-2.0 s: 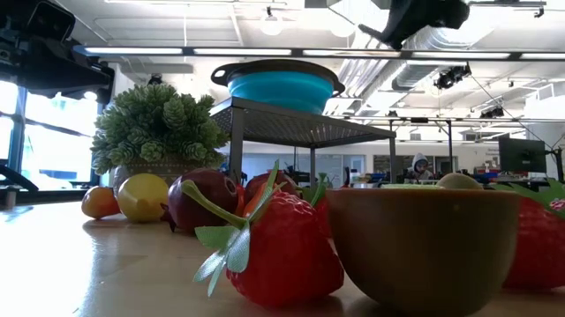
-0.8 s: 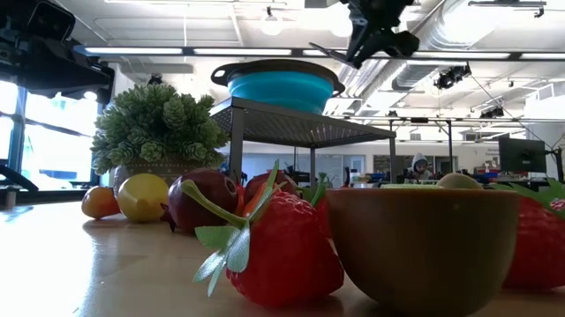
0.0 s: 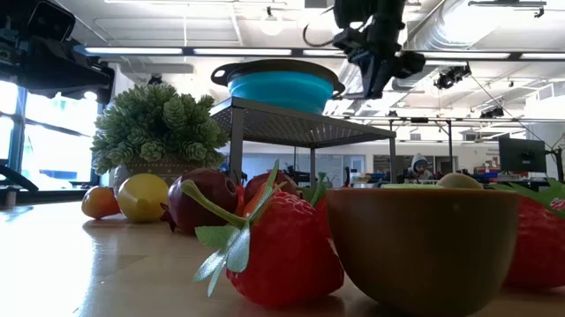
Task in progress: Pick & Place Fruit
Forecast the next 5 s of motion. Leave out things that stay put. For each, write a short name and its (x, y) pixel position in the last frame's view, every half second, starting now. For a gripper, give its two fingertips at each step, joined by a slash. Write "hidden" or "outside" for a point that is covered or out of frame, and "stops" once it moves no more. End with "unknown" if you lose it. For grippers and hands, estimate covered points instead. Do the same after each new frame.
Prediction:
black knife: (352, 96) (351, 107) (358, 121) (363, 122) (364, 122) (365, 122) (365, 122) (365, 122) (365, 122) (359, 122) (353, 121)
robot's right gripper: (369, 99)/(374, 101) (374, 105)/(378, 106) (370, 120)/(374, 121) (363, 119)/(374, 122) (359, 106)/(367, 109) (372, 92)/(372, 92) (383, 113)/(384, 113) (373, 121)/(373, 121) (373, 120)/(373, 120) (372, 129)/(372, 129) (356, 119)/(356, 119)

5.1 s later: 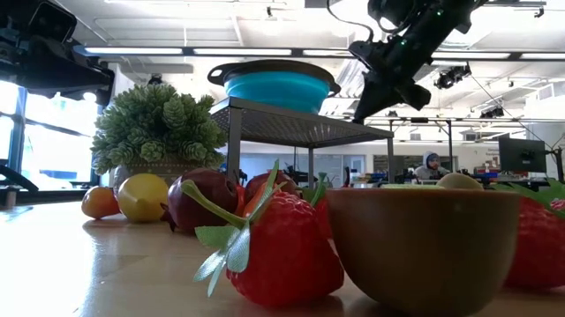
robot's right gripper: (356, 119)/(356, 119) (353, 130)/(353, 130) (352, 130)/(352, 130) (343, 143)/(343, 143) (334, 134)/(334, 134) (354, 125)/(354, 125) (353, 129)/(353, 129) (349, 128)/(349, 128) (345, 126)/(345, 126) (346, 125)/(346, 125) (364, 68)/(364, 68)

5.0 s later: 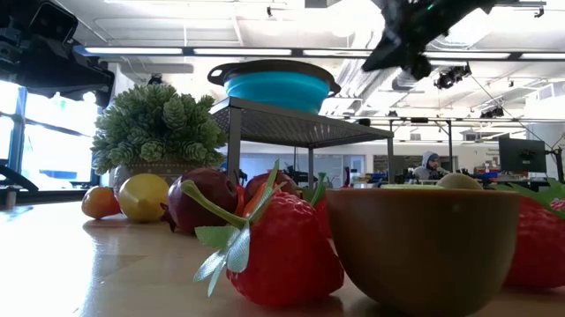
robot's left gripper: (104, 86)/(104, 86) (104, 86)/(104, 86) (106, 78)/(106, 78) (114, 40)/(114, 40) (130, 52)/(130, 52) (130, 52)/(130, 52) (130, 52)/(130, 52) (130, 53)/(130, 53) (129, 59)/(129, 59) stops
robot's right gripper: (364, 68)/(364, 68) (388, 44)/(388, 44) (395, 37)/(395, 37) (386, 38)/(386, 38) (375, 37)/(374, 38) (371, 64)/(369, 76) (391, 100)/(382, 111) (419, 163)/(407, 167) (420, 186)/(409, 186) (416, 185)/(412, 186) (412, 185)/(412, 185)

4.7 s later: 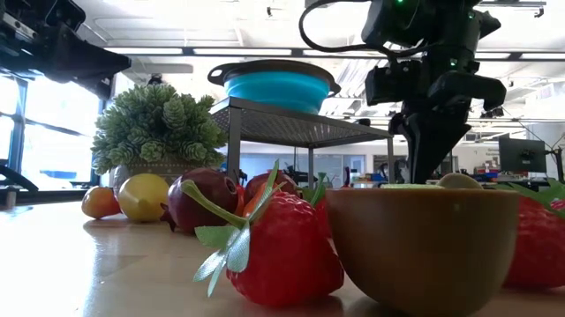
red-yellow cherry: hidden hidden (342, 95) (305, 56) (283, 54) hidden hidden hidden hidden hidden hidden
robot's right gripper: (415, 185)/(414, 186) (411, 183)/(411, 183) (357, 110)/(357, 110) (301, 29)/(301, 29) (282, 38)/(282, 38) (282, 74)/(282, 74) (284, 79)/(285, 80) (298, 67)/(298, 68) (340, 53)/(340, 53) (366, 44)/(366, 44) (405, 92)/(405, 92)

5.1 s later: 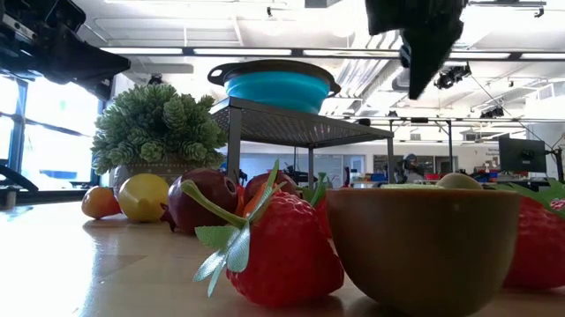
robot's left gripper: (129, 63)/(129, 63) (125, 80)/(125, 80) (124, 84)/(124, 84) stops
robot's right gripper: (415, 100)/(415, 100) (423, 98)/(423, 99) (462, 96)/(462, 96) (470, 84)/(470, 84) (433, 89)/(439, 92) (404, 86)/(438, 99) (418, 111)/(467, 118) (431, 154)/(485, 152) (437, 178)/(491, 173) (433, 204)/(488, 205) (439, 211)/(490, 212)

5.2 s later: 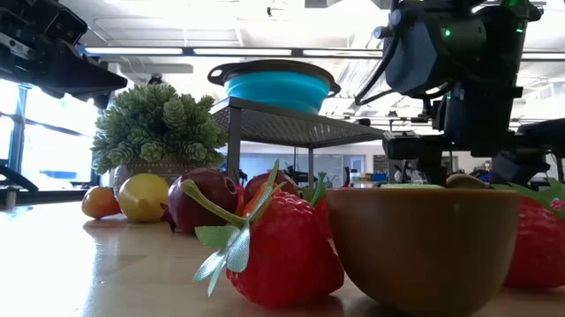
brown kiwi: (464, 195) (461, 179) (458, 163) (456, 147) (421, 82) (376, 32) hidden (325, 0) (309, 11) (291, 26) hidden
robot's right gripper: (442, 211)/(486, 212) (445, 212)/(491, 212) (448, 211)/(490, 210) (425, 158)/(462, 163) (390, 77)/(416, 93) (355, 35)/(373, 52) outside/(324, 5) outside/(319, 7) outside/(296, 18) (278, 47)/(286, 61) (273, 69)/(281, 81)

